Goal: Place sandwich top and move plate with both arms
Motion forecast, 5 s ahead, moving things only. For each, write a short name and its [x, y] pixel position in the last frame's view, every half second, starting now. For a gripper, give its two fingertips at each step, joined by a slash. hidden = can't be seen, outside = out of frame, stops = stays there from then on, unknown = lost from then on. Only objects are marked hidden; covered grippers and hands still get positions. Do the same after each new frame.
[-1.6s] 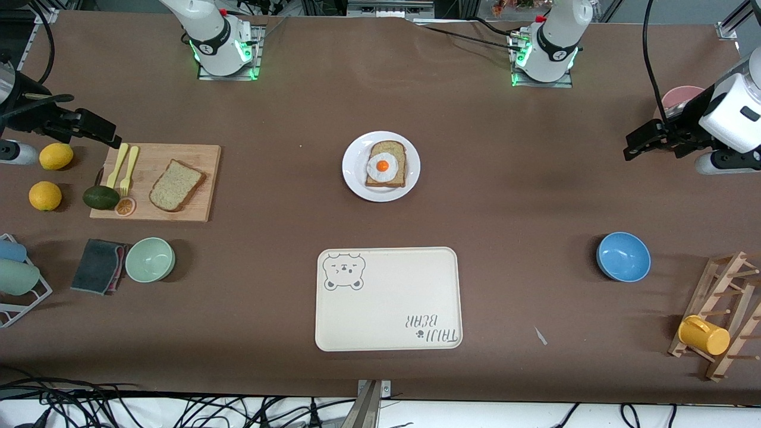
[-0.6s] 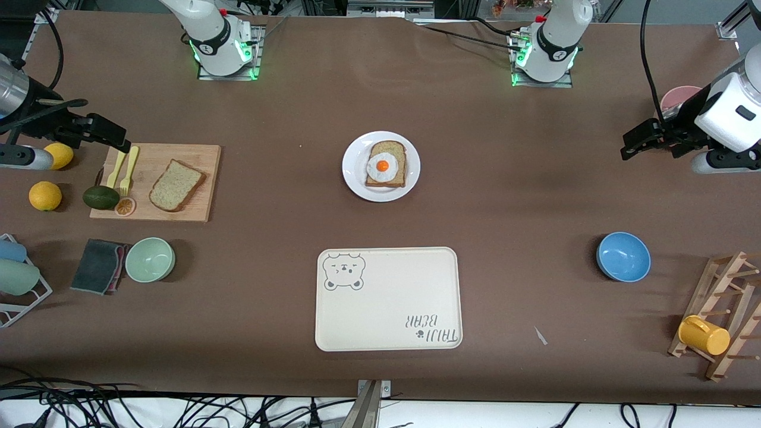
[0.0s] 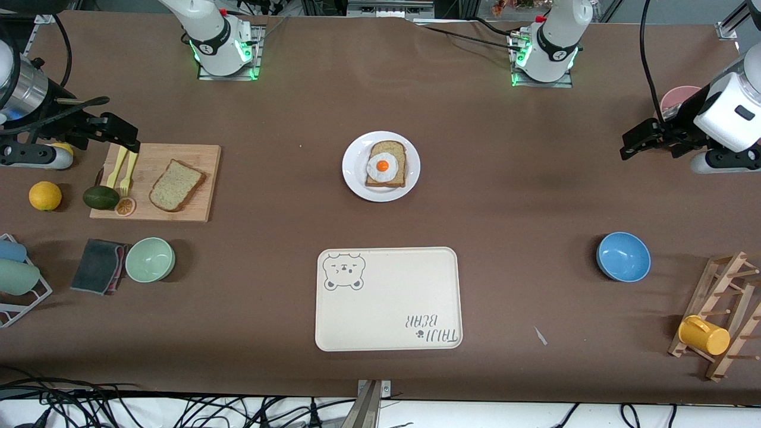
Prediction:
robot's right gripper: [89, 146]/[136, 148] [92, 149]/[139, 151] [131, 176]/[172, 177] [140, 175]/[177, 186] [148, 178]/[178, 192] [146, 182]/[176, 199] [154, 187]/[182, 205] [174, 183]/[194, 197] [178, 182]/[195, 194] [182, 185]/[192, 192] [184, 187]/[189, 190]

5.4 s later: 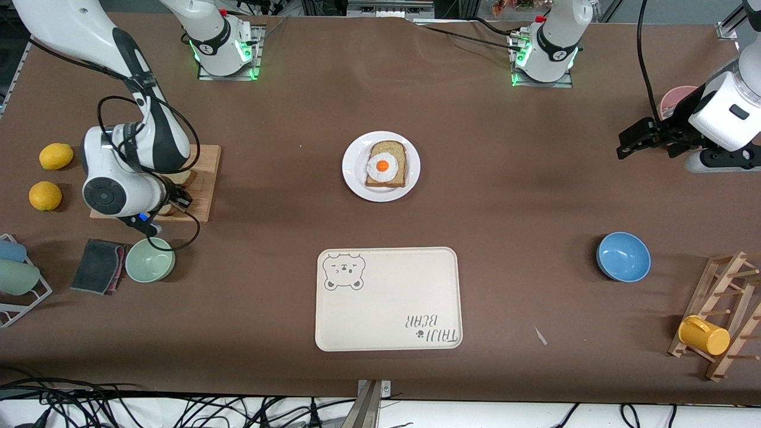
plain bread slice: [171, 189] [170, 191] hidden [341, 181] [364, 173] [379, 161] [376, 164] stops
robot's right gripper: [179, 188]/[181, 189] [190, 187]/[193, 188] [275, 166]/[278, 167] [329, 166]/[332, 166] [377, 160]/[379, 161] [390, 147]/[393, 148] [385, 155]/[388, 156] [387, 158]/[393, 159] [365, 163]/[392, 172] [296, 174]/[332, 189] [198, 197]/[239, 206]

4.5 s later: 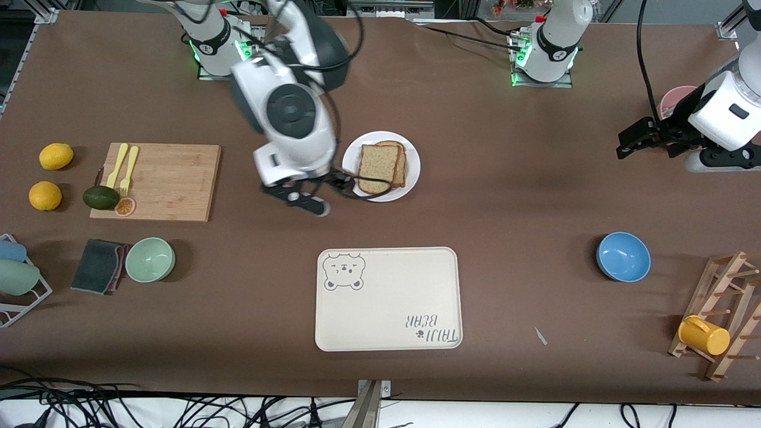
robot's left gripper: [619, 154]/[666, 153] [619, 154]/[666, 153] [618, 154]/[665, 153] [608, 153]/[657, 151] [626, 159]/[672, 153] [612, 178]/[654, 172] [594, 189]/[632, 183] [571, 187]/[599, 183] [536, 173]/[561, 172] [507, 168]/[529, 174] [469, 164]/[488, 173]
robot's right gripper: [304, 172]/[340, 187] [204, 197]/[245, 207] [169, 179]/[210, 188] [133, 163]/[174, 168] [116, 141]/[157, 145] [101, 141]/[143, 148] [93, 146]/[135, 152] [99, 147]/[140, 152] [108, 147]/[150, 151] stops

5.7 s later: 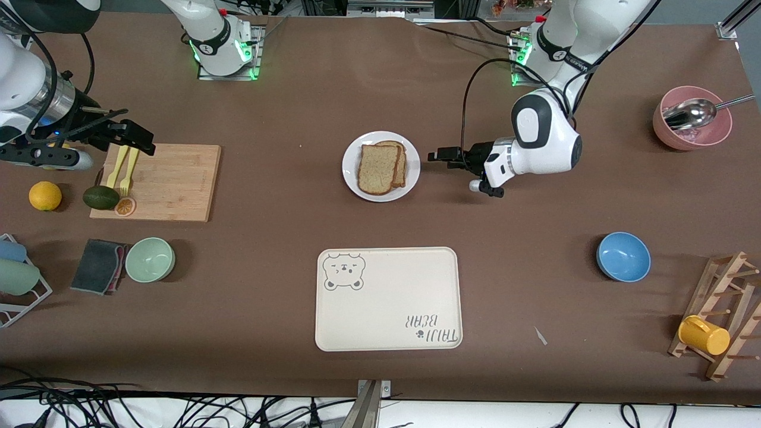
plain bread slice: [378, 169] [378, 169] [378, 169] [378, 169] [378, 169] [378, 169] [378, 169] [377, 170] [376, 170] [375, 176] [373, 192]
white round plate: [380, 166] [380, 166] [380, 166] [380, 166] [380, 166] [380, 166] [380, 166] [380, 166] [379, 166] [378, 172] [376, 189]
browned toast slice: [386, 164] [386, 164] [386, 164] [386, 164] [386, 164] [386, 164] [386, 164] [386, 164] [385, 164] [384, 169] [383, 185]
robot's left gripper: [428, 157]/[446, 164] [424, 159]/[440, 165] [415, 157]/[430, 164] [413, 158]/[427, 165] [406, 163]/[419, 169] [405, 164]/[414, 169] [406, 166]/[412, 169] [408, 167]/[411, 169] [408, 168]/[409, 168] [408, 171]/[409, 171] [407, 186]/[407, 186]

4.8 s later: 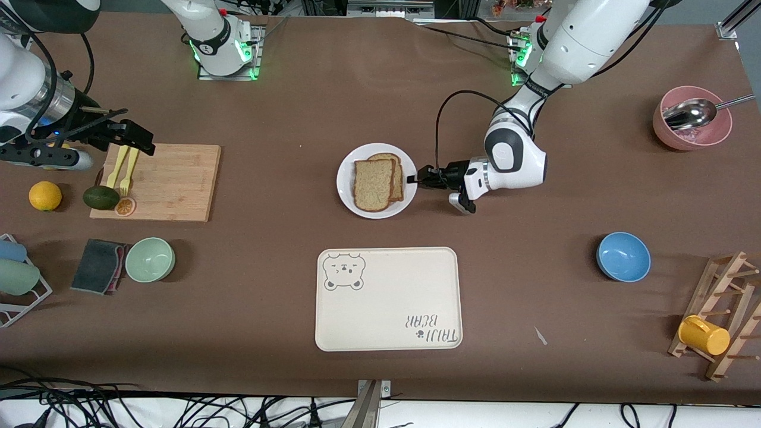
plain bread slice: [373, 184] [373, 211] [377, 247] [381, 275] [390, 301] [386, 301] stops
white round plate: [377, 181] [375, 207] [378, 243] [384, 269] [392, 294] [388, 294] stops
browned toast slice: [383, 177] [383, 202] [388, 237] [392, 262] [401, 287] [396, 287] stops
robot's left gripper: [407, 180]/[408, 181] [407, 205]/[407, 205] [411, 237]/[412, 237] [415, 261]/[416, 261] [424, 283]/[424, 283] [417, 281]/[417, 281] [417, 284]/[421, 284] [421, 288]/[428, 288] [424, 291]/[439, 290] [442, 290]/[462, 287] [495, 293]/[520, 287]
robot's right gripper: [109, 147]/[151, 151] [108, 147]/[150, 151] [108, 147]/[150, 151] [107, 148]/[149, 152] [107, 148]/[149, 152] [107, 148]/[149, 152] [107, 147]/[149, 151] [107, 147]/[149, 151] [102, 147]/[145, 151] [90, 147]/[134, 152] [82, 147]/[127, 153]

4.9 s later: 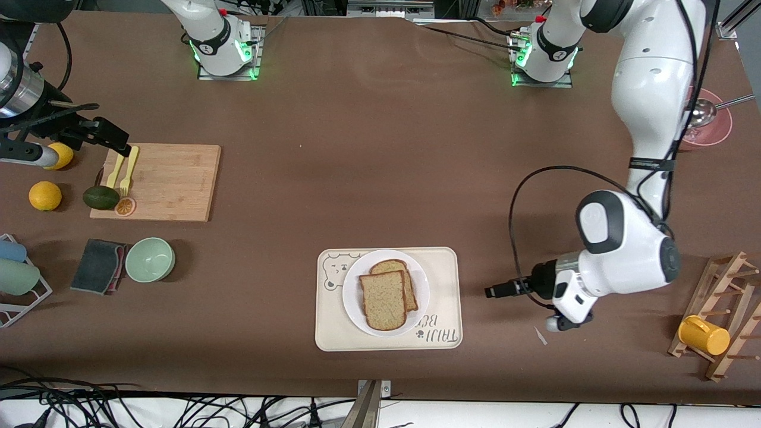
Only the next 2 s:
robot's left gripper: [485, 292]/[510, 286] [540, 286]/[572, 279] [590, 263]/[624, 253] [624, 220]/[665, 209] [625, 195]/[666, 184]

